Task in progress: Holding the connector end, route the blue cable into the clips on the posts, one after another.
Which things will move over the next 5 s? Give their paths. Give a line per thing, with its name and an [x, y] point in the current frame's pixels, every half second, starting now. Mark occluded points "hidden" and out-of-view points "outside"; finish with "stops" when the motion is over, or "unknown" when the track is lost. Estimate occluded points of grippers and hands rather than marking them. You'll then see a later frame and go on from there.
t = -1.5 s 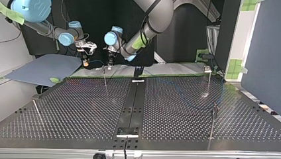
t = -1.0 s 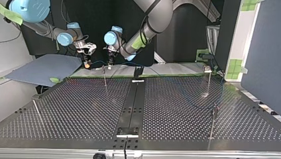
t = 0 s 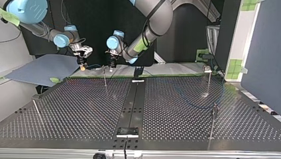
blue cable: [166, 82] [166, 82] [166, 82] [165, 82] [165, 81] [163, 87] [163, 87] [164, 83] [164, 81] [166, 79] [166, 79]
robot's left gripper: [111, 71] [111, 72] [111, 69] [110, 68] [108, 66] [116, 73] [116, 75] [116, 75] [117, 72] [110, 61] [106, 57]
robot's right gripper: [84, 67] [84, 68] [84, 66] [83, 63] [82, 64] [80, 69] [79, 72] [81, 71] stops

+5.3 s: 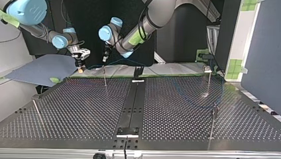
robot's left gripper: [105, 59] [107, 60] [108, 61] [108, 61] [108, 62] [107, 56] [104, 48] [103, 46] [113, 54] [115, 56] [112, 57]
robot's right gripper: [83, 70] [83, 69] [83, 69] [83, 69] [83, 69] [85, 65] [82, 62] [84, 58] [84, 57] [85, 58] [88, 57]

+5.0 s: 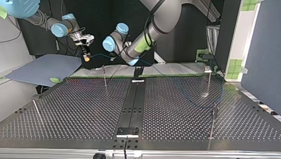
robot's left gripper: [112, 57] [111, 58] [109, 62] [111, 62] [111, 62] [111, 62] [111, 60] [108, 60] [107, 62] [106, 64] [106, 65]
robot's right gripper: [88, 57] [89, 58] [90, 58] [90, 58] [90, 58] [89, 58] [87, 60] [86, 61] [84, 62] [83, 62] [82, 63]

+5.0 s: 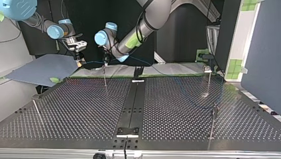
blue cable: [166, 76] [166, 76] [166, 77] [165, 78] [165, 79] [164, 81] stops
robot's left gripper: [106, 65] [107, 66] [111, 67] [109, 66] [112, 70] [111, 71] [112, 74] [115, 77] [116, 80] [117, 78] [116, 76]
robot's right gripper: [82, 63] [83, 63] [83, 63] [83, 65] [82, 66] [82, 68] [81, 72] [80, 74] stops

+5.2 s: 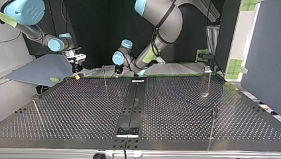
robot's left gripper: [117, 74] [114, 69] [111, 65] [108, 66] [108, 66] [108, 67] [108, 67] [107, 68] [111, 75] [116, 80] [119, 77]

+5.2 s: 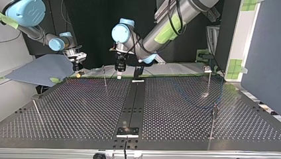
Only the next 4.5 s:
blue cable: [165, 79] [165, 79] [164, 80] [162, 81] [161, 83] stops
robot's left gripper: [119, 76] [123, 75] [129, 71] [136, 64] [143, 56] [148, 50] stops
robot's right gripper: [81, 74] [81, 74] [80, 74] [74, 77] [71, 77] [68, 80] stops

